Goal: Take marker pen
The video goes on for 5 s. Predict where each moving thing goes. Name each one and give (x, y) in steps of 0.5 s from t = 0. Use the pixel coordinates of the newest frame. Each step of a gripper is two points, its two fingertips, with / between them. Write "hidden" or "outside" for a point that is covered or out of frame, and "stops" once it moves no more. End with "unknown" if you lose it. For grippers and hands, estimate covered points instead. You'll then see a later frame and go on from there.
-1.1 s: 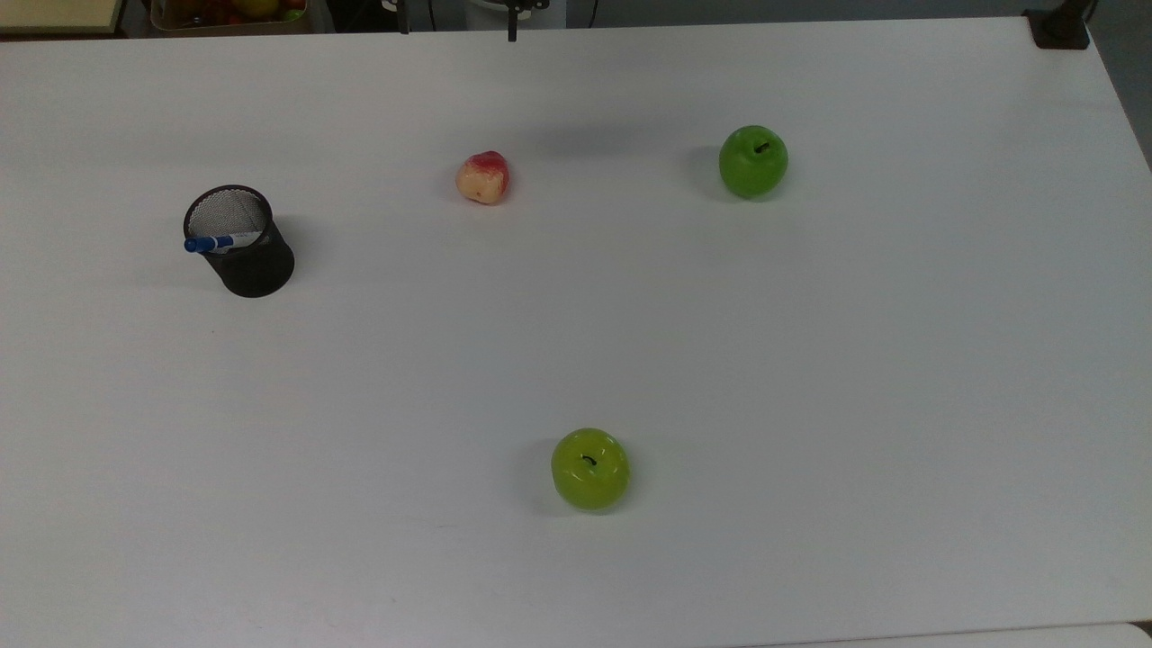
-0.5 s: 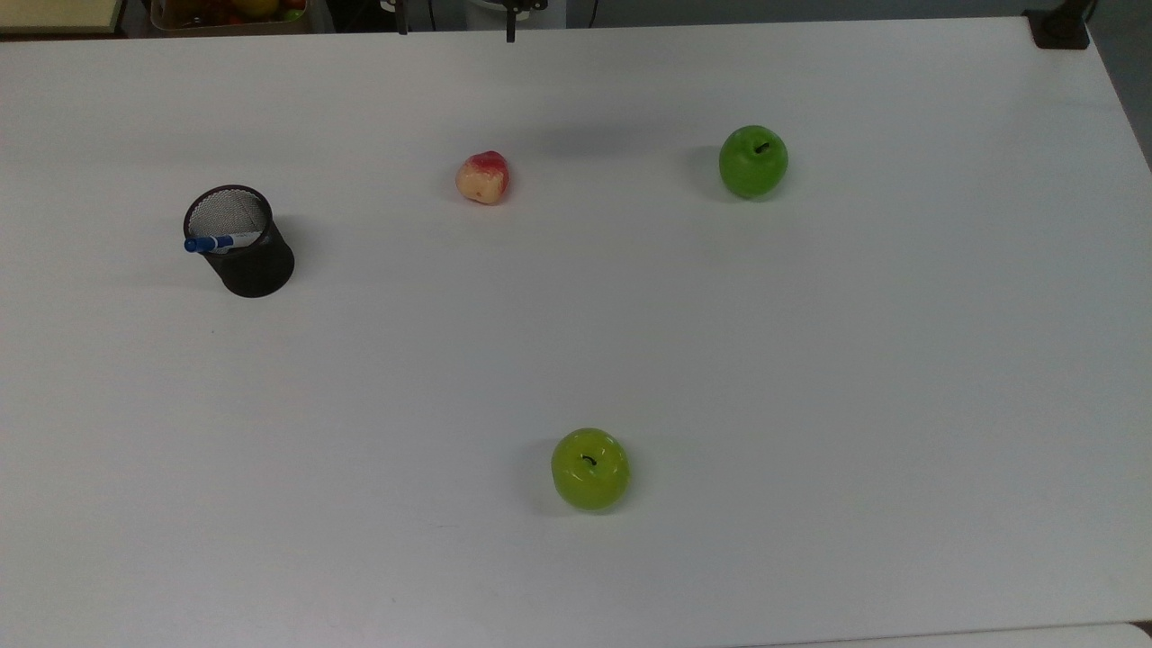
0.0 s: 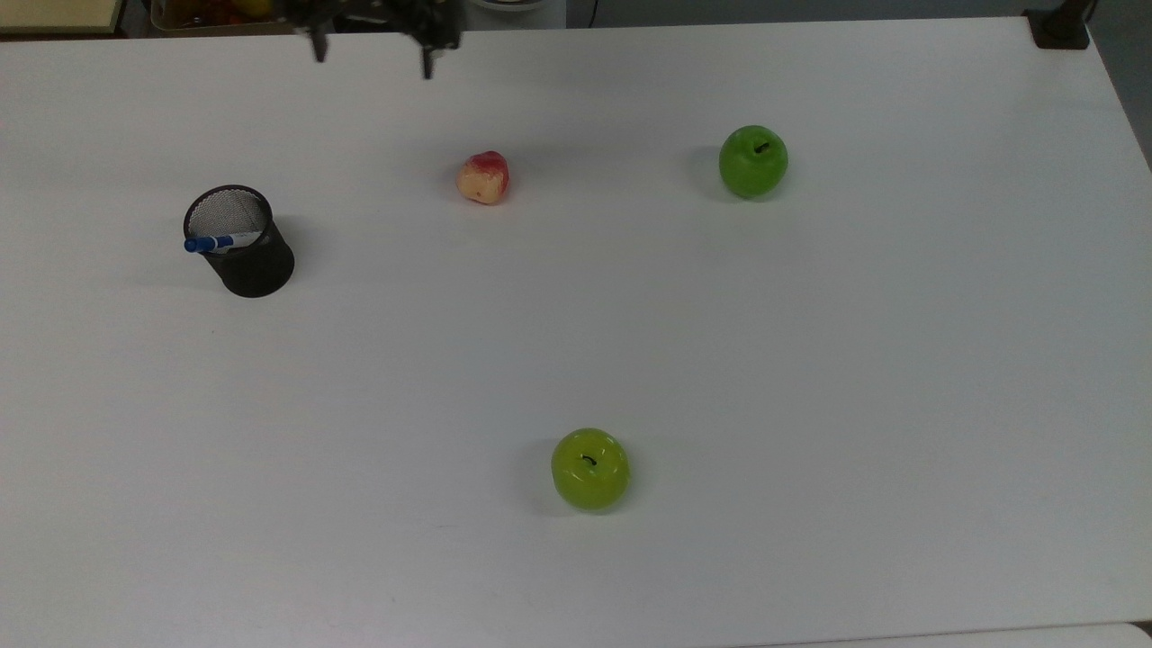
blue and white marker pen: (227, 241) (227, 241) (227, 241) (227, 241) (227, 241) (226, 241) (224, 239) (219, 238) (203, 221) (171, 166) (188, 157)
black robot gripper: (320, 59)/(427, 77) (166, 103)/(265, 134) (100, 135)/(192, 170) (102, 181)/(191, 215) (126, 225)/(211, 257) (154, 243)/(215, 266) (182, 257)/(203, 265) (179, 255)/(199, 262) (159, 236)/(181, 243) (122, 173)/(144, 180) (139, 162)/(162, 170)

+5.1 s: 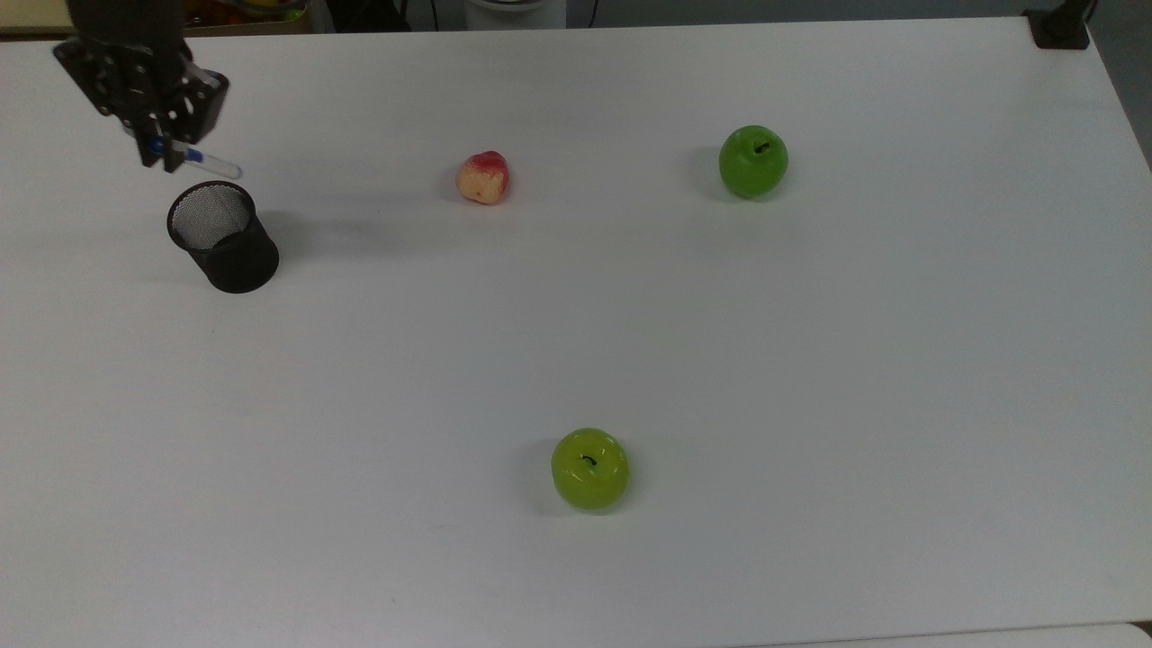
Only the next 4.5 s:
blue and white marker pen: (196, 158) (383, 179) (511, 173) (566, 178) (583, 205) (582, 213) (576, 230) stops
black robot gripper: (148, 164)/(171, 171) (345, 193)/(368, 198) (486, 194)/(508, 197) (548, 205)/(569, 206) (567, 236)/(587, 238) (564, 239)/(590, 241) (544, 236)/(611, 243) (531, 231)/(618, 240) (472, 187)/(570, 193) (369, 40)/(479, 50)

